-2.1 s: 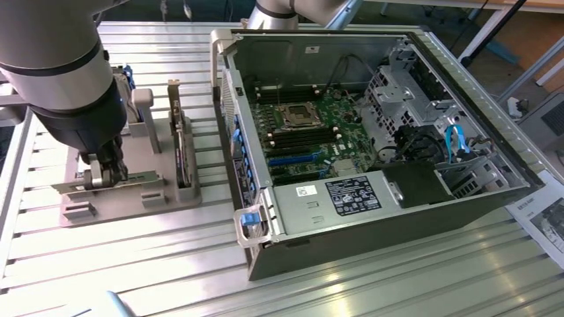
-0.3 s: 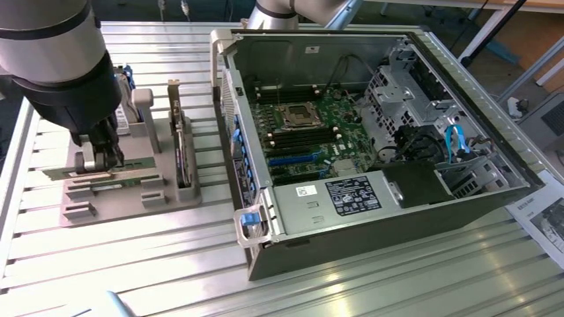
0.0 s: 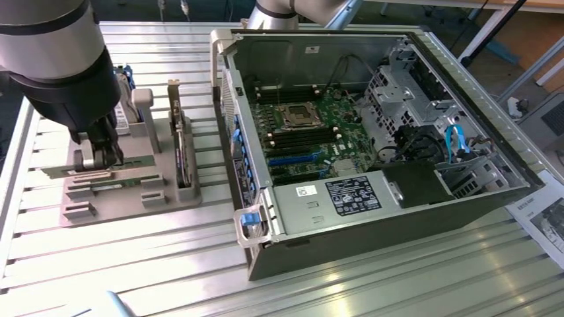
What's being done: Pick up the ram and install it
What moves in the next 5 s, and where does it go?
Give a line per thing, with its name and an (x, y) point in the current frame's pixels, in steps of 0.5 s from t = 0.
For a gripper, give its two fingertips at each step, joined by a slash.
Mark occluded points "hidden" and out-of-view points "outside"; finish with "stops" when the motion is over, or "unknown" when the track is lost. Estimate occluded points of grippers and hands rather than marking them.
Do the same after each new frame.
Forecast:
green RAM stick: (99, 167) (97, 164) (95, 159) (93, 155) (90, 149) (87, 143) (84, 137) (81, 131) (78, 125) stops
black robot gripper: (96, 169)/(96, 163) (93, 165)/(93, 159) (90, 161)/(91, 155) (88, 157)/(89, 151) (84, 149)/(85, 143) (81, 142)/(82, 136) (77, 134)/(78, 128) (72, 127)/(74, 120) (68, 119)/(70, 113) stops

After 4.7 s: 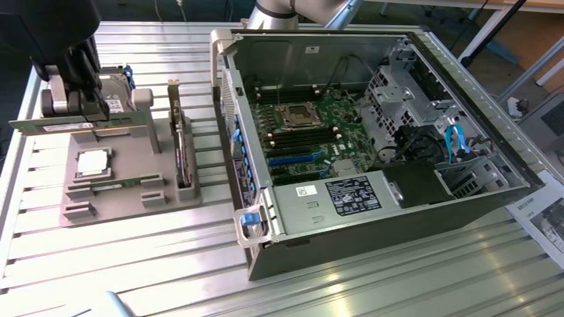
green RAM stick: (78, 124) (83, 124) (87, 123) (90, 122) (96, 122) (103, 121) (111, 121) (119, 121) (125, 122) (133, 122) (142, 122)
black robot gripper: (68, 117)/(70, 111) (74, 117)/(76, 110) (80, 116)/(81, 110) (83, 115)/(85, 109) (90, 115)/(92, 109) (100, 114)/(102, 108) (111, 114)/(112, 108) (121, 114)/(122, 108) (130, 114)/(130, 108) (141, 115)/(141, 109) (153, 115)/(153, 109)

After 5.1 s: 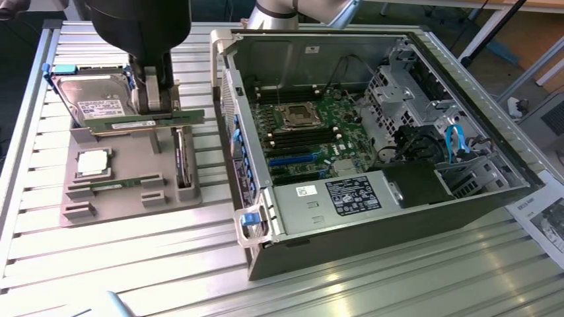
green RAM stick: (144, 122) (154, 122) (163, 122) (171, 122) (180, 122) (190, 122) (202, 122) (213, 122) (225, 122) (236, 122) (248, 122)
black robot gripper: (155, 115)/(155, 109) (168, 115)/(168, 109) (180, 115)/(180, 109) (191, 115)/(191, 109) (203, 115)/(202, 109) (216, 115)/(215, 109) (230, 116)/(229, 110) (244, 116)/(243, 110) (258, 116)/(257, 110) (272, 116)/(270, 110) (284, 116)/(282, 110)

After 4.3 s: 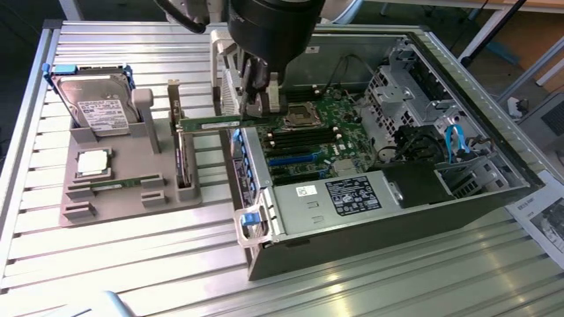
green RAM stick: (232, 122) (243, 122) (254, 122) (266, 122) (276, 121) (284, 121) (293, 120) (303, 120) (313, 120) (321, 119) (329, 118)
black robot gripper: (267, 116)/(265, 110) (279, 116)/(277, 110) (291, 116)/(289, 110) (304, 116)/(301, 110) (315, 116)/(312, 110) (324, 116)/(321, 109) (334, 115)/(331, 109) (344, 115)/(342, 109) (354, 115)/(352, 109) (363, 115)/(360, 108) (372, 114)/(369, 108)

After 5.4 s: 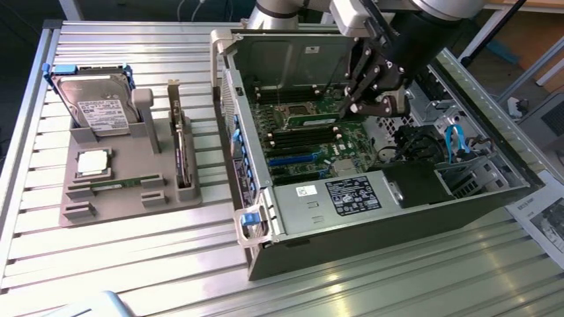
green RAM stick: (335, 118) (336, 117) (338, 115) (339, 114) (341, 112) (338, 106) (334, 98) (331, 92) (328, 86) (325, 80) (323, 77)
black robot gripper: (379, 114)/(375, 107) (380, 112)/(377, 106) (381, 111)/(378, 105) (383, 110)/(379, 104) (384, 109)/(380, 102) (380, 101)/(376, 95) (374, 92)/(371, 86) (369, 85)/(366, 80) (364, 79)/(362, 74) (360, 73)/(357, 68) (357, 69)/(354, 64)

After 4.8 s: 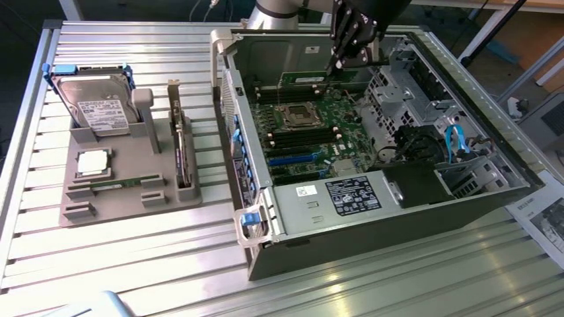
green RAM stick: (323, 77) (323, 77) (323, 77) (323, 77) (323, 78) (322, 81) (321, 84) (320, 86) (319, 88) stops
black robot gripper: (357, 69)/(354, 64) (357, 69)/(354, 64) (357, 69)/(354, 64) (357, 69)/(354, 65) (356, 70)/(354, 66) (354, 74)/(352, 69) (352, 77)/(350, 73) (351, 79)/(348, 75) (350, 81)/(347, 77) (349, 83)/(346, 79) (347, 85)/(345, 81)

